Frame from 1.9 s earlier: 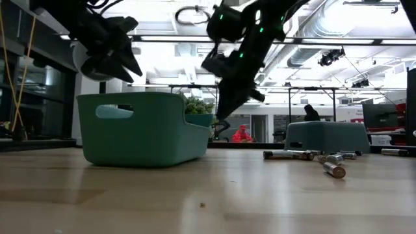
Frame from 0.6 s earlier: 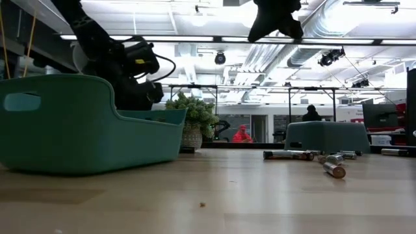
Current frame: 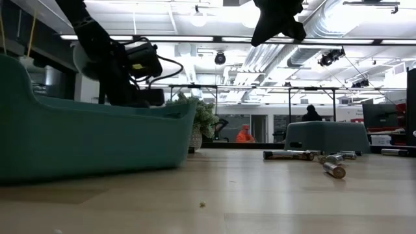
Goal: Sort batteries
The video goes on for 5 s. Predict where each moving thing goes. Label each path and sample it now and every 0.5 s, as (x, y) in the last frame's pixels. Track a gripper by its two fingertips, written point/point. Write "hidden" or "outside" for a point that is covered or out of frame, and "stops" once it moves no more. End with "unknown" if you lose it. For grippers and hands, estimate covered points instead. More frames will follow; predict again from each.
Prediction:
green plastic basket: (68, 122) (68, 122) (68, 122) (68, 122) (68, 122) (68, 122) (68, 122) (68, 122) (80, 123) (138, 127) (148, 127)
black and copper battery: (184, 150) (184, 150) (184, 150) (184, 150) (184, 150) (184, 150) (184, 150) (183, 126) (179, 100) (168, 90) hidden
robot's left gripper: (150, 151)/(150, 151) (150, 70)/(150, 68) (152, 70)/(148, 58) (138, 49)/(138, 36) (136, 35)/(140, 24) (140, 44)/(144, 34) (131, 48)/(136, 37) outside outside (30, 155)/(26, 149) (55, 104)/(53, 99)
robot's right gripper: (254, 45)/(254, 45) (257, 48)/(257, 48) (251, 46)/(251, 46) (192, 75)/(192, 75) (191, 130)/(191, 130) (183, 127)/(183, 128) (182, 151)/(188, 152) (195, 158)/(196, 158) (185, 95)/(185, 97) (175, 92)/(175, 94) (216, 64)/(214, 78)

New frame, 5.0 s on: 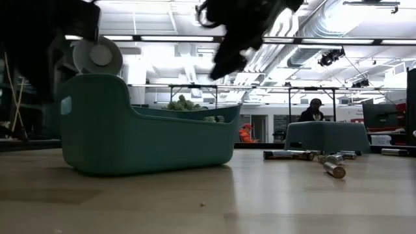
green plastic basket: (148, 127) (148, 127) (148, 127) (148, 127) (114, 127) (58, 127) (47, 127) stops
black and copper battery: (326, 159) (326, 159) (326, 159) (326, 159) (326, 159) (326, 159) (326, 159) (326, 159) (326, 159) (326, 159) (286, 112)
black and copper battery: (335, 159) (335, 159) (335, 159) (335, 159) (335, 159) (335, 159) (335, 159) (335, 159) (335, 159) (335, 159) (370, 162)
silver and black battery: (300, 155) (300, 155) (300, 155) (300, 155) (300, 155) (300, 155) (300, 155) (300, 155) (300, 155) (298, 155) (286, 154)
robot's left gripper: (55, 104)/(53, 99) (138, 43)/(143, 33) (174, 61)/(175, 58) (143, 57)/(143, 57) (131, 64)/(131, 64) (105, 52)/(105, 52) (106, 47)/(106, 47) (108, 50)/(108, 50) stops
robot's right gripper: (216, 64)/(214, 78) (294, 98)/(299, 96) (305, 112)/(305, 113) (287, 119)/(287, 119) (198, 139)/(198, 139) (161, 110)/(161, 110) (300, 128)/(300, 128) (326, 143)/(332, 144) (311, 141)/(328, 144) (312, 165)/(329, 168) (291, 121)/(291, 121)

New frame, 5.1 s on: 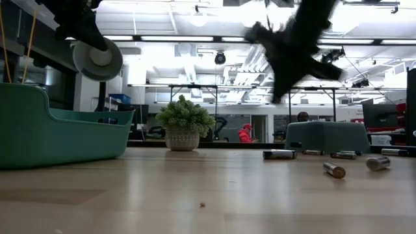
black and copper battery: (276, 100) (167, 59) (111, 60) hidden hidden hidden hidden hidden hidden hidden hidden
black and copper battery: (334, 170) (334, 170) (334, 170) (334, 170) (334, 170) (335, 170) (342, 170) (349, 171) hidden hidden hidden
black and copper battery: (378, 163) (400, 165) hidden hidden hidden hidden hidden hidden hidden hidden hidden
robot's left gripper: (107, 50)/(107, 50) (107, 50)/(107, 50) (107, 50)/(107, 50) (107, 50)/(107, 50) (107, 51)/(107, 51) (107, 51)/(107, 51) (107, 50)/(107, 50) (107, 50)/(107, 50) (109, 49)/(109, 49) (118, 40)/(118, 40) (119, 39)/(119, 39)
robot's right gripper: (271, 102)/(272, 103) (168, 59)/(168, 59) (95, 55)/(98, 59) (153, 63)/(162, 76) (303, 87)/(305, 97) (319, 114)/(347, 123) (308, 147)/(340, 153) (337, 187)/(348, 187) (199, 108)/(199, 109) (115, 62)/(115, 63) (90, 38)/(101, 58)

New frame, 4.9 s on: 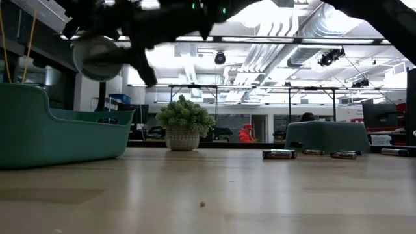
robot's right gripper: (80, 41)/(88, 57) (244, 95)/(246, 101) outside outside (412, 148)/(396, 145) outside outside outside outside outside outside

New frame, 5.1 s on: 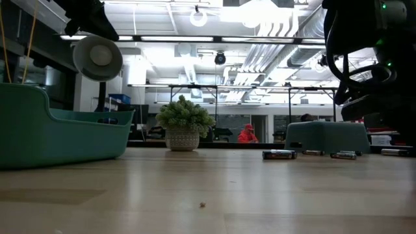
blue-gray plastic bin: (327, 137) (327, 137) (327, 137) (327, 137) (327, 137) (327, 137) (327, 137) (328, 138) (328, 138) (334, 138) (339, 138)
black and copper battery: hidden (354, 124) (238, 87) (112, 60) hidden hidden hidden hidden hidden hidden hidden
silver and black battery: (344, 156) (344, 156) (344, 156) (344, 156) (344, 156) (344, 156) (344, 156) (344, 156) (344, 156) (372, 159) (400, 161)
silver and black battery: (350, 153) (350, 153) (350, 153) (350, 153) (350, 153) (350, 153) (351, 153) (352, 153) (353, 153) (378, 157) (403, 160)
robot's left gripper: (119, 40)/(119, 40) (120, 37)/(120, 37) (126, 23)/(126, 23) (126, 22)/(126, 22) (126, 22)/(126, 22) (137, 27)/(137, 27) (219, 28)/(219, 28) (240, 22)/(240, 22) (233, 16)/(233, 16) (215, 53)/(215, 53) (216, 63)/(216, 63)
robot's right gripper: outside outside (210, 75)/(210, 75) (105, 50)/(106, 53) (119, 47)/(130, 63) (273, 88)/(279, 87) (330, 110)/(331, 110) (322, 117)/(322, 117) (331, 130)/(331, 130) (299, 135)/(299, 135) (299, 108)/(299, 108)

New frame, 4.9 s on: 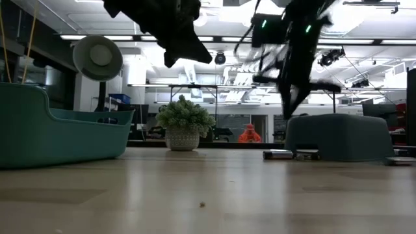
blue-gray plastic bin: (339, 138) (339, 138) (339, 138) (327, 137) (314, 137) (302, 136) (294, 120) (286, 103) (280, 105) (275, 118) (270, 132)
silver and black battery: (278, 155) (277, 155) (277, 155) (213, 157) (148, 160) (84, 162) (78, 162) (71, 162) stops
silver and black battery: (282, 154) (281, 154) (281, 154) (247, 156) (212, 158) (177, 159) (154, 160) (130, 161) (123, 161) (126, 161) (130, 161)
silver and black battery: (307, 155) (307, 155) (304, 156) (279, 156) (253, 156) (228, 155) (226, 155) stops
robot's left gripper: (211, 61)/(211, 61) (258, 97)/(258, 97) (291, 100)/(291, 100) (243, 133)/(243, 133) (252, 129)/(252, 129) (244, 142)/(244, 142) (245, 140)/(245, 140) (244, 136)/(244, 136) (236, 138)/(236, 138) (208, 144)/(208, 144) (183, 111)/(183, 111)
robot's right gripper: (285, 120)/(285, 120) (350, 91)/(350, 91) (376, 133)/(376, 133) (357, 131)/(357, 131) (358, 132)/(358, 132) (344, 134)/(344, 134) (330, 127)/(330, 127) (313, 76)/(313, 76) (274, 47)/(274, 47) (255, 52)/(255, 52) (287, 52)/(287, 52)

